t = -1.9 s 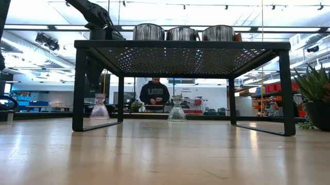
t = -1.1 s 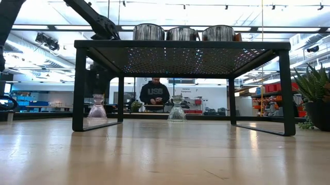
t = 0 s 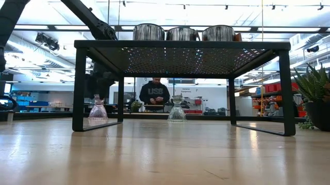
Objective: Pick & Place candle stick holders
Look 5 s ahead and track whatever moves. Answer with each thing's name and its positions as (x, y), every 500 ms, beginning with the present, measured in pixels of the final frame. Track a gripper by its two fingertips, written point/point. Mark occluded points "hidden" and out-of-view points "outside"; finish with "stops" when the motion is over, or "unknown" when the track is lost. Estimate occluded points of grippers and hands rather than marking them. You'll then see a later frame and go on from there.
pink ribbed glass candle holder: (98, 107) (98, 107) (98, 107) (98, 107) (86, 104) (74, 78) (76, 20) hidden hidden (187, 5) (187, 15)
robot's left gripper: (93, 100)/(102, 100) (96, 101)/(104, 101) (95, 101)/(103, 101) (97, 101)/(102, 101) (85, 97)/(90, 97) (78, 74)/(82, 72) (75, 17)/(78, 6) outside outside outside (167, 4)/outside

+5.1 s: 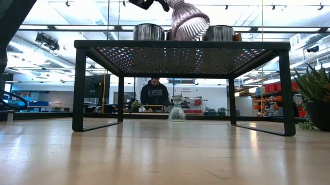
pink ribbed glass candle holder: (187, 18) (187, 18) (189, 18) (192, 18) (188, 30) stops
robot's left gripper: (168, 4)/outside (168, 6)/outside (172, 7)/outside (176, 7)/outside (176, 10)/outside (183, 7)/outside (175, 0)/outside outside outside outside outside
robot's right gripper: outside outside outside outside outside outside outside (190, 34)/(197, 40) (169, 71)/(178, 76) (167, 84)/(176, 87) (172, 93)/(182, 94)

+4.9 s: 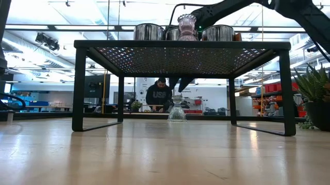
pale green ribbed glass candle holder: (177, 109) (177, 109) (177, 109) (177, 109) (178, 109) (179, 88) (195, 35) (212, 0) hidden (240, 17) (235, 21)
robot's right gripper: (172, 92)/(181, 94) (172, 94)/(184, 96) (170, 103)/(181, 103) (172, 108)/(183, 107) (176, 109)/(181, 108) (178, 88)/(182, 88) (190, 34)/(194, 37) outside outside outside (222, 9)/(221, 16)

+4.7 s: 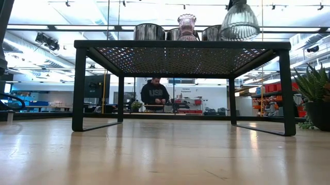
pale green ribbed glass candle holder: (240, 17) (232, 23) (223, 29) stops
robot's left gripper: outside outside (139, 1)/outside (137, 3)/outside (129, 6)/outside outside outside outside outside outside outside
robot's right gripper: (235, 4)/(232, 12) (220, 15)/(220, 21) (219, 19)/(218, 26) (219, 19)/(218, 24) (219, 3)/(218, 9) outside outside outside outside outside outside

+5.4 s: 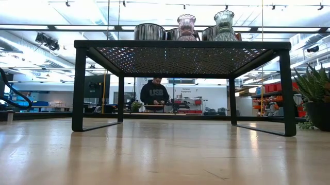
pink ribbed glass candle holder: hidden hidden hidden hidden hidden hidden hidden hidden hidden (118, 13) (133, 24)
robot's left gripper: outside outside outside outside outside outside outside outside outside (108, 6)/outside (124, 22)/(133, 13)

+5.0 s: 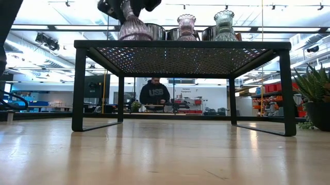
pink ribbed glass candle holder: (133, 24) (139, 26) (144, 27) stops
robot's left gripper: (124, 22)/(133, 13) (131, 28)/(142, 17) (145, 30)/(160, 15) (147, 31)/(161, 16) (146, 22)/(159, 7) outside outside (83, 9)/(84, 0) (82, 31)/(82, 20) (83, 50)/(82, 41) (82, 54)/(83, 46)
robot's right gripper: outside outside outside outside outside outside outside (260, 4)/(261, 11) (253, 34)/(254, 42) (253, 69)/(253, 77) (258, 75)/(256, 82)

